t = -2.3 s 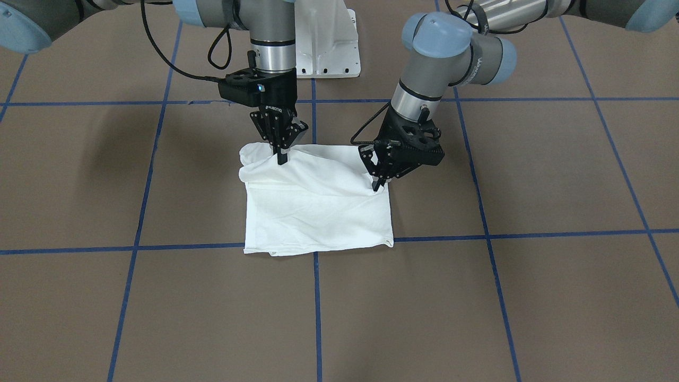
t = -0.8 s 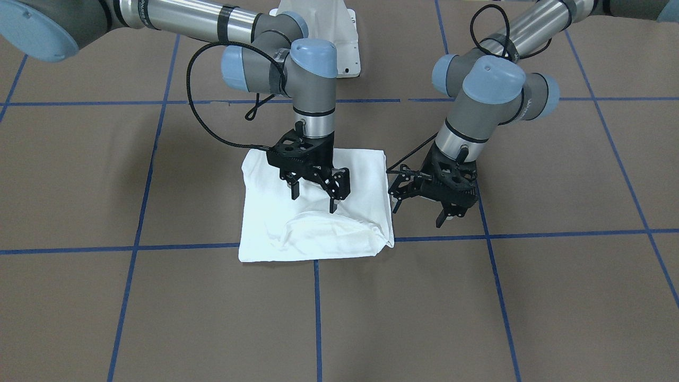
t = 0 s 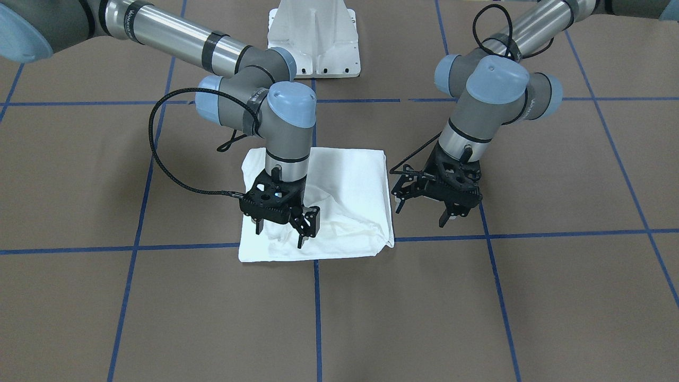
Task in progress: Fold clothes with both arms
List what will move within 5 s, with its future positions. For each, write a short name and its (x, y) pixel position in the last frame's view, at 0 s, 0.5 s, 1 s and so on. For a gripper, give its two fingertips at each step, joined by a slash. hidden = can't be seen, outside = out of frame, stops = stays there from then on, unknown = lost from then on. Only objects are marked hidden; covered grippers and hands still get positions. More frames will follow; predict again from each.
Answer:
robot's right gripper: (299, 246)/(262, 233) (287, 246)/(257, 238) (284, 246)/(263, 240) (285, 242)/(270, 239) (279, 239)/(279, 239) (257, 250)/(255, 250) (294, 251)/(261, 239) (315, 213)/(276, 204) (313, 199)/(276, 193) (305, 231)/(267, 224) (290, 272)/(250, 262)

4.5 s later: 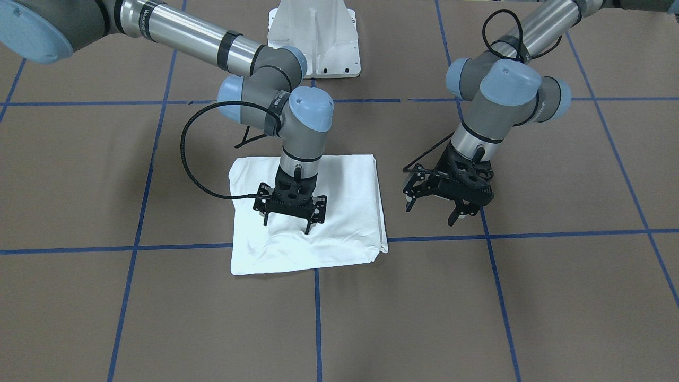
robot's left gripper: (448, 223)/(409, 210) (447, 223)/(409, 210) (448, 223)/(409, 210) (448, 223)/(409, 210) (447, 222)/(408, 210) (446, 221)/(407, 208) (456, 203)/(415, 190) (499, 148)/(455, 134) (607, 131)/(558, 114) (676, 119)/(627, 107) outside/(648, 99)
robot's right gripper: (305, 231)/(267, 224) (290, 272)/(250, 262) (326, 254)/(287, 242) (322, 248)/(286, 236) (309, 279)/(272, 267) (295, 292)/(255, 281) (271, 264)/(226, 256) (169, 227)/(116, 227) (20, 194)/outside outside outside

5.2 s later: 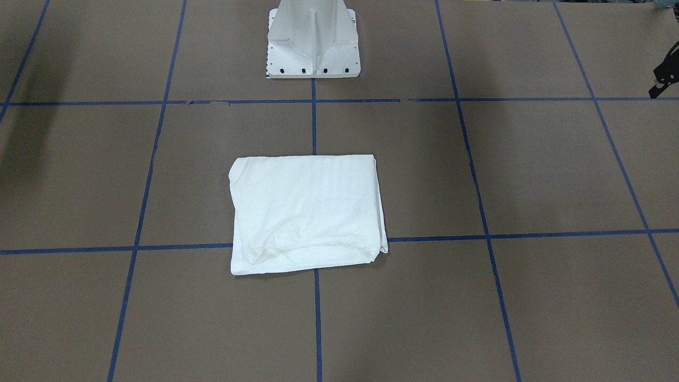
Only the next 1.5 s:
robot's left gripper: outside/(652, 96) outside/(659, 88) outside/(664, 88) outside/(666, 89)

